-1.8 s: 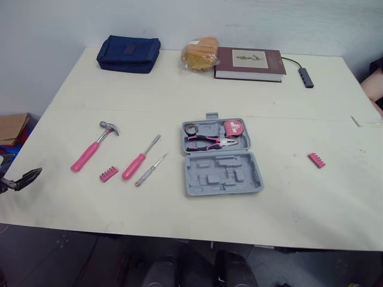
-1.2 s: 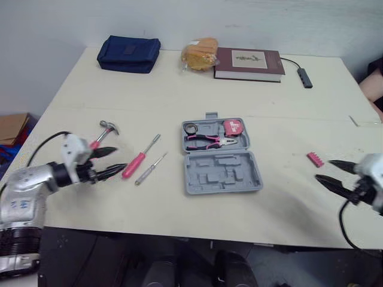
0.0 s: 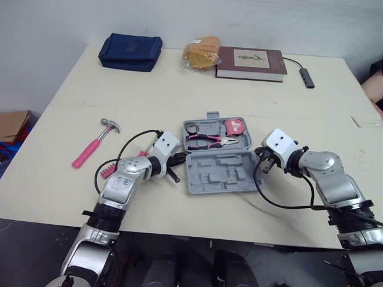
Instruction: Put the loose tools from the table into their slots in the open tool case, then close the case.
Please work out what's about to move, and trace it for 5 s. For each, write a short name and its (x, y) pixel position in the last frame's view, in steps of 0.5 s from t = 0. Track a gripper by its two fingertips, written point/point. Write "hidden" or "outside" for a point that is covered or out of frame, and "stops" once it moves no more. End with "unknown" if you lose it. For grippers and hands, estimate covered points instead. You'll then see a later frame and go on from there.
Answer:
grey tool case: (221, 156) (223, 166) (221, 189) (221, 198) (221, 199) (220, 199) stops
clear tester screwdriver: hidden hidden hidden (152, 168) (151, 169) (149, 170) (147, 171) (147, 171) (149, 170) (153, 168) (159, 165)
pink-handled hammer: (95, 143) (97, 142) (95, 144) (95, 143) (94, 144) (91, 146) (88, 147) (90, 147) stops
pink bit holder: (109, 171) (111, 170) (109, 171) (109, 171) (109, 172) (106, 174) (104, 176) hidden (107, 173) stops
left gripper: (187, 154)/(188, 157) (191, 155)/(191, 157) (189, 174)/(188, 177) (176, 178)/(176, 181) (84, 162)/(99, 170) (50, 152)/(73, 165) (87, 148)/(106, 167) (123, 157)/(135, 171) (142, 166)/(150, 173) (149, 167)/(156, 173) (157, 166)/(161, 171)
right gripper: (255, 149)/(254, 152) (253, 161)/(253, 164) (253, 185)/(254, 187) (271, 198)/(271, 200) (343, 204)/(335, 220) (364, 198)/(347, 224) (333, 183)/(309, 214) (305, 171)/(283, 207) (291, 168)/(273, 207) (286, 167)/(269, 205) (284, 162)/(266, 201)

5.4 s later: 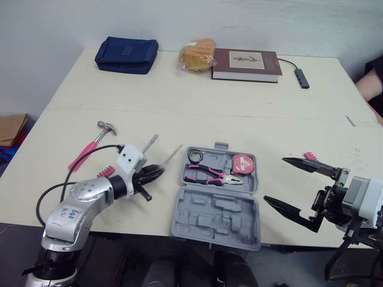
clear tester screwdriver: (165, 163) (206, 185) (213, 193) (210, 196) (212, 197) (211, 196) (210, 194) (209, 193) stops
left gripper: (163, 166)/(165, 170) (197, 183)/(198, 190) (203, 191)/(204, 197) (201, 193)/(202, 198) (203, 194)/(204, 199) (207, 193)/(208, 198) (211, 192)/(211, 196) (208, 187)/(208, 193) (192, 175)/(192, 188) (123, 162)/(135, 176) (21, 161)/(39, 170)
right gripper: (282, 158)/(263, 197) (289, 180)/(271, 216) (291, 191)/(272, 227) (293, 197)/(273, 233) (295, 203)/(275, 239) (294, 202)/(275, 238) (294, 200)/(274, 235) (298, 198)/(277, 233) (308, 198)/(286, 232) (339, 201)/(312, 231) (378, 210)/(352, 235)

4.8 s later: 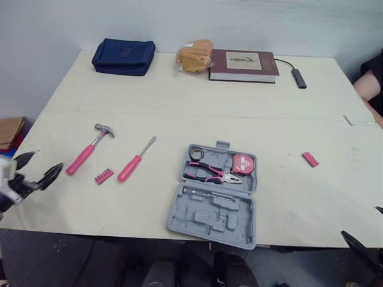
pink-handled hammer: (90, 149) (84, 151) (84, 151) (84, 150) (89, 145) (135, 138) (201, 192) (213, 201) (212, 203) stops
left gripper: (35, 153)/(63, 163) (0, 173)/(2, 181) (36, 162)/(48, 168) (72, 151)/(93, 155) (82, 149)/(94, 152) (127, 141)/(132, 149) (190, 186)/(190, 198) (201, 196)/(204, 205) (199, 201)/(202, 209) (203, 203)/(205, 210) (220, 197)/(218, 203)
right gripper: (375, 207)/(341, 232) (382, 215)/(369, 239) (330, 193)/(313, 224) (278, 171)/(257, 209) (276, 182)/(257, 220) (289, 187)/(268, 224) (301, 197)/(280, 232) (299, 202)/(276, 236) (298, 202)/(275, 236) (298, 202)/(274, 235) (297, 198)/(273, 232)

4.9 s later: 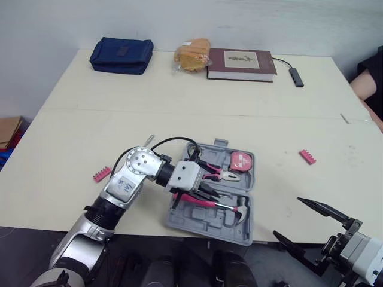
pink bit holder: (102, 174) (102, 174) (104, 175) (106, 177) hidden hidden (100, 179) (98, 179) stops
pink bit holder: (308, 157) (308, 157) (307, 159) (306, 160) (305, 160) (306, 158) (307, 158) (304, 157) (302, 156) stops
left gripper: (220, 196)/(218, 202) (218, 203)/(214, 206) (218, 204)/(214, 207) (218, 205)/(214, 209) (178, 176)/(180, 192) (94, 160)/(109, 181) (37, 177)/(61, 189) (60, 172)/(80, 186) (83, 167)/(99, 183) (90, 167)/(105, 184) (94, 173)/(101, 182)
right gripper: (297, 198)/(273, 232) (297, 199)/(272, 232) (296, 197)/(271, 230) (296, 196)/(271, 229) (323, 202)/(294, 231) (364, 209)/(334, 234) (366, 206)/(343, 231) (325, 190)/(303, 221) (284, 175)/(263, 211) (266, 170)/(248, 208) (265, 170)/(247, 208)

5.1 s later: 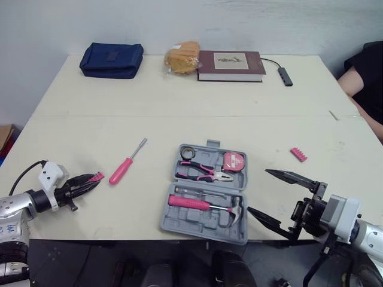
grey tool case: (207, 194) (209, 194) (211, 193) stops
clear tester screwdriver: (200, 193) (202, 193) (204, 192) stops
pink-handled hammer: (205, 206) (208, 205) (209, 205) stops
pink bit holder: (95, 179) (140, 189) (169, 197) (174, 200) (180, 204) (184, 206) stops
pink bit holder: (299, 155) (302, 156) (305, 157) (306, 157) (307, 158) (308, 158) (307, 158) stops
left gripper: (95, 175)/(101, 181) (142, 184)/(143, 194) (173, 192)/(171, 204) (178, 197)/(177, 209) (183, 202)/(184, 215) (186, 205)/(187, 216) (185, 203)/(186, 211) (185, 202)/(184, 206) (186, 201)/(184, 204) (158, 181)/(163, 191) (85, 160)/(105, 176)
right gripper: (265, 170)/(247, 208) (269, 179)/(253, 216) (272, 186)/(256, 222) (272, 189)/(256, 225) (272, 192)/(256, 228) (272, 194)/(256, 230) (272, 195)/(255, 231) (271, 195)/(255, 231) (272, 195)/(255, 231) (308, 195)/(282, 225) (370, 205)/(345, 227)

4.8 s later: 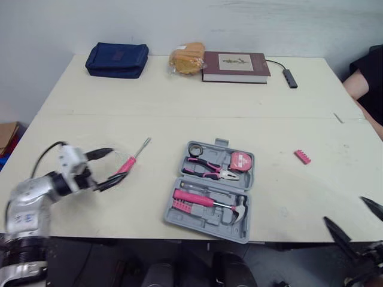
pink bit holder: (303, 157) (307, 158) (307, 157) (306, 156) (305, 155) (305, 155) (306, 160) (278, 181) (239, 205) (230, 208) (221, 211)
left gripper: (114, 149)/(129, 172) (42, 175)/(68, 184) (98, 164)/(115, 181) (153, 153)/(162, 178) (196, 145)/(199, 176) (194, 146)/(197, 178) (193, 151)/(194, 185) (191, 161)/(188, 196) (188, 170)/(180, 207) (186, 174)/(178, 210) (184, 177)/(176, 213)
right gripper: (361, 197)/(324, 217) (382, 218)/(377, 241) (359, 194)/(348, 211) (336, 170)/(319, 182) (316, 150)/(295, 158) (312, 151)/(295, 159) (310, 158)/(299, 165) (280, 177)/(275, 186) (239, 198)/(239, 210) (231, 201)/(229, 214) (222, 204)/(220, 217)

